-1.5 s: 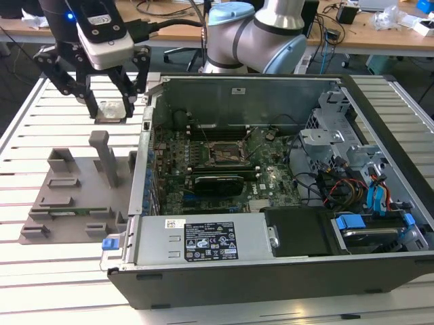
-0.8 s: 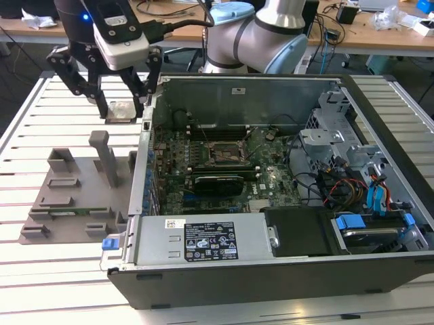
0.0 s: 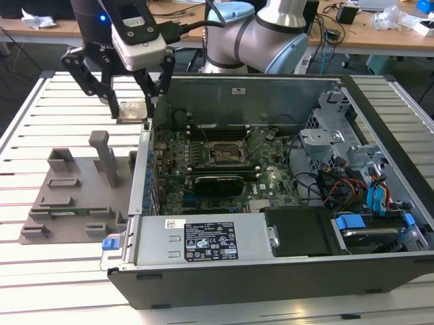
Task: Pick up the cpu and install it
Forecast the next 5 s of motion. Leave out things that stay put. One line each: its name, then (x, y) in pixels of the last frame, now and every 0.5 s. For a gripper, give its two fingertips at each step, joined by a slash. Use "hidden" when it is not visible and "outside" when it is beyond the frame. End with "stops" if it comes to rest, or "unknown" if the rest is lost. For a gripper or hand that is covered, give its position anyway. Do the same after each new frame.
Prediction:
square silver CPU: (132, 112) (140, 112) (148, 112) (156, 112) (165, 113) (174, 114) (182, 114) (189, 115) (195, 116) (200, 116) (209, 117)
gripper: (152, 117)/(123, 117) (158, 117)/(129, 117) (165, 117)/(136, 118) (173, 117)/(144, 118) (181, 117)/(153, 118) (190, 118)/(163, 119) (198, 119)/(171, 119) (203, 120)/(176, 120) (208, 120)/(181, 120) (215, 121)/(188, 121) (220, 121)/(193, 121)

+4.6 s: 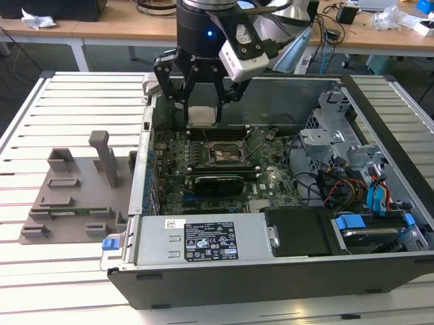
square silver CPU: (201, 116) (211, 117) (220, 117) (230, 117) (239, 117) (244, 118) (249, 118) (251, 117) (250, 116) (245, 118) (243, 120)
gripper: (215, 121)/(189, 120) (221, 120)/(194, 120) (226, 119)/(200, 119) (231, 118)/(205, 118) (251, 121)/(227, 120) (255, 121)/(231, 121) (259, 122)/(235, 121) (262, 121)/(239, 120) (260, 120)/(237, 119) (256, 122)/(233, 121) (253, 124)/(231, 123)

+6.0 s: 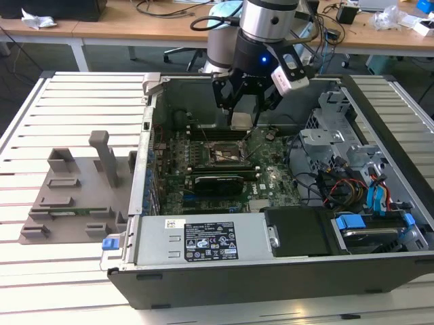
gripper: (251, 125)/(230, 124) (251, 126)/(229, 125) (250, 126)/(229, 126) (249, 127)/(228, 127) (249, 128)/(228, 128) (247, 128)/(227, 128) (246, 129)/(226, 128) (246, 129)/(226, 128) (246, 129)/(226, 128) (242, 129)/(222, 128) (241, 129)/(221, 128)

